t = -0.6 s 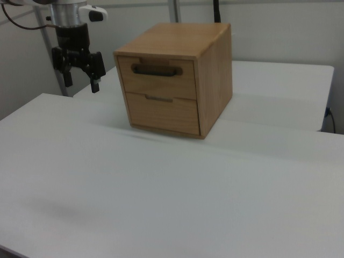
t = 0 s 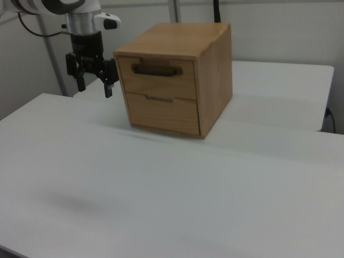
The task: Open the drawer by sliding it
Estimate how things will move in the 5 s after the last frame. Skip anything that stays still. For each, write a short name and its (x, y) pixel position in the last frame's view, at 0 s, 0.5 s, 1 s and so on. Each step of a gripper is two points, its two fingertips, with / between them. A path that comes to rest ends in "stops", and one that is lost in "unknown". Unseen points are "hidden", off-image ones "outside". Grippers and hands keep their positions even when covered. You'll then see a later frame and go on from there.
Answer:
wooden drawer with black handle: (170, 68) (170, 68) (170, 68) (170, 68) (170, 68) (170, 68) (170, 68) (167, 71) (158, 81) (151, 89) (148, 93)
gripper: (109, 97)/(84, 92) (111, 95)/(86, 90) (111, 87)/(93, 76) (123, 82)/(122, 63) (144, 79)/(149, 58) (146, 84)/(151, 67) (152, 85)/(156, 72) (154, 77)/(155, 74) (144, 86)/(145, 83) (126, 103)/(127, 100) (113, 115)/(114, 106)

